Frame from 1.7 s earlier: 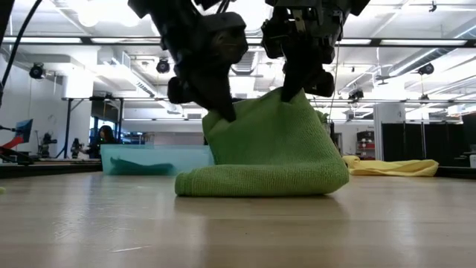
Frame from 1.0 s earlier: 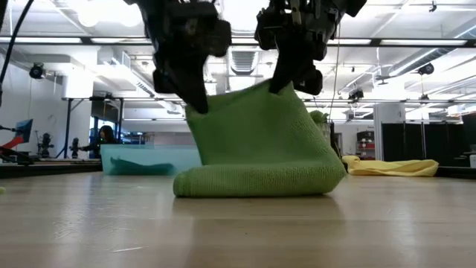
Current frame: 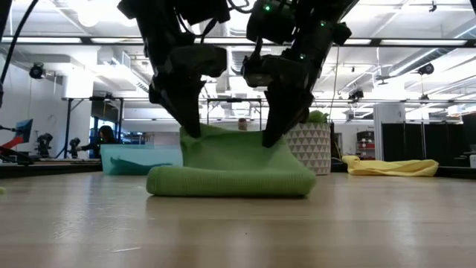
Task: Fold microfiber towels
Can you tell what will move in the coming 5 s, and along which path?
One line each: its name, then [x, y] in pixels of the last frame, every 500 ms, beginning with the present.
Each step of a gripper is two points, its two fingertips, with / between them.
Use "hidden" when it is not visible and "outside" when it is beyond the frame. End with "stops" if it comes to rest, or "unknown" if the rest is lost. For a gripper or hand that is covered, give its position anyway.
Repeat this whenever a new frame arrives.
green microfiber towel: [231, 170] [230, 175] [230, 178] [230, 178] [230, 178] [231, 179] [232, 166] [212, 138] [201, 124] [187, 116] [169, 109]
robot's left gripper: [195, 136]/[195, 136] [196, 144]/[196, 144] [190, 136]/[194, 137] [184, 154]/[188, 147] [136, 152]/[137, 146] [92, 120]/[92, 118] [101, 56]/[100, 53] [174, 36]/[169, 21] [195, 60]/[187, 27] [188, 85]/[186, 65] [185, 46]/[185, 46]
robot's right gripper: [268, 146]/[268, 147] [265, 147]/[265, 147] [269, 132]/[272, 134] [272, 136]/[272, 142] [281, 142]/[269, 147] [288, 218]/[277, 206] [275, 177]/[275, 177] [241, 92]/[241, 92] [221, 71]/[221, 71] [213, 49]/[213, 50] [214, 49]/[214, 49]

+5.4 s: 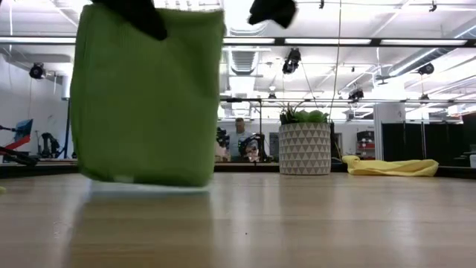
green microfiber towel: [147, 97] [149, 51] [156, 80] [163, 110] [161, 126] [155, 136] [148, 143] [141, 148] [136, 150] stops
robot's left gripper: [167, 38]/[167, 38] [162, 14]/[162, 14] [169, 47]/[169, 47] [172, 89]/[172, 89] [167, 127]/[167, 127] [160, 128]/[160, 128] [159, 126]/[159, 126] [148, 147]/[148, 147] [142, 145]/[137, 146] [144, 132]/[140, 133] [141, 146]/[141, 146]
robot's right gripper: [251, 16]/[250, 23] [319, 33]/[317, 41] [314, 35]/[314, 43] [294, 29]/[296, 37] [298, 23]/[300, 30] [299, 26]/[300, 33] [300, 23]/[301, 30] stops

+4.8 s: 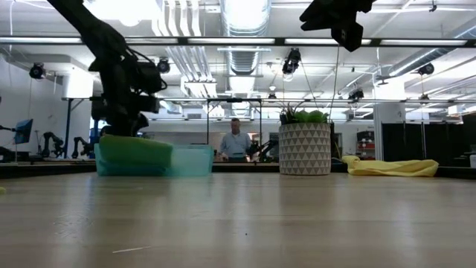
lime microfiber towel: [1, 191] [1, 191] [1, 191] [1, 191] [1, 191] [1, 191] [1, 191] [1, 191] [4, 185] [60, 145] [235, 73]
robot's left gripper: [132, 154]/[132, 154] [148, 158]/[148, 158] [156, 148]/[156, 148] [139, 96]/[139, 96] [74, 32]/[74, 32] [20, 87]/[20, 87] outside outside outside [78, 120]/[78, 120] outside
robot's right gripper: [301, 23]/[302, 28] [301, 23]/[302, 28] [302, 21]/[303, 26] [301, 22]/[302, 27] [293, 37]/[293, 41] [292, 35]/[293, 39] [292, 33]/[293, 37] [292, 33]/[293, 37] [293, 31]/[294, 36] [294, 24]/[294, 29] outside

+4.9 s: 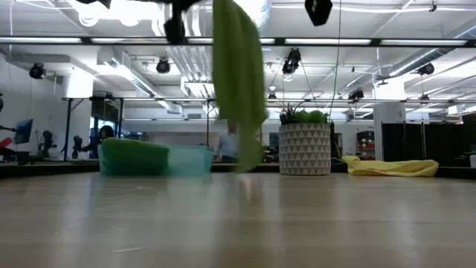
lime microfiber towel: [239, 76] [220, 60] [281, 45] [249, 42] [256, 35] [254, 31] [258, 46] [260, 52] [258, 49] [260, 50] [271, 61]
robot's right gripper: outside outside outside outside outside outside outside [247, 6]/[259, 8] [237, 22]/[247, 25] [232, 34]/[235, 35] [286, 10]/[286, 10]

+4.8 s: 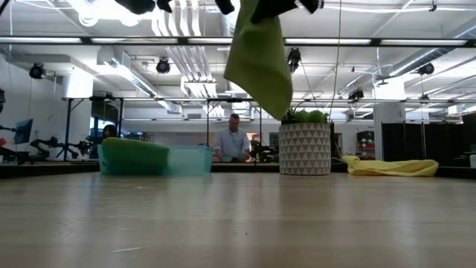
lime microfiber towel: [260, 51] [287, 77] [305, 97] [294, 92] [305, 99] [305, 115] [330, 120] [387, 137] [401, 129] [405, 126] [408, 125]
robot's left gripper: outside outside [219, 12]/[219, 12] [206, 26]/[206, 26] [196, 6]/[196, 6] [194, 44]/[194, 44] [177, 44]/[177, 44] [285, 36]/[286, 35] [310, 85]/[312, 59] [312, 147]/[317, 138] [306, 183]/[312, 180]
robot's right gripper: [254, 21]/[254, 21] outside [374, 8]/[374, 8] [357, 0]/[357, 0] [448, 14]/[448, 14] [354, 26]/[354, 26] [349, 36]/[349, 36] [357, 59]/[357, 59] [398, 41]/[398, 41] [425, 41]/[425, 41] [429, 37]/[429, 37]

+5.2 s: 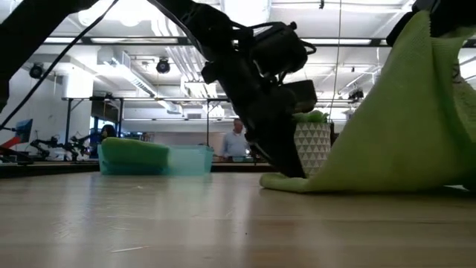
lime microfiber towel: [408, 125] [404, 129] [401, 133] [391, 135] [355, 130] [335, 130] [335, 138] [320, 140] [258, 118] [250, 100] [287, 148]
robot's left gripper: [298, 182]/[300, 181] [303, 150]/[303, 149] [302, 172]/[303, 167] [302, 175]/[303, 175] [284, 108]/[284, 108] [241, 150]/[241, 150] [227, 187]/[227, 179] [236, 121]/[236, 121] [195, 58]/[195, 58] [189, 37]/[189, 37] [173, 101]/[173, 101]
robot's right gripper: [424, 39]/[424, 40] [418, 49]/[418, 49] [415, 53]/[415, 53] [415, 54]/[415, 54] [408, 55]/[408, 55] [389, 49]/[389, 49] [386, 53]/[386, 53] [388, 55]/[388, 55] [324, 56]/[324, 56] [314, 41]/[314, 41] [401, 128]/[401, 128]

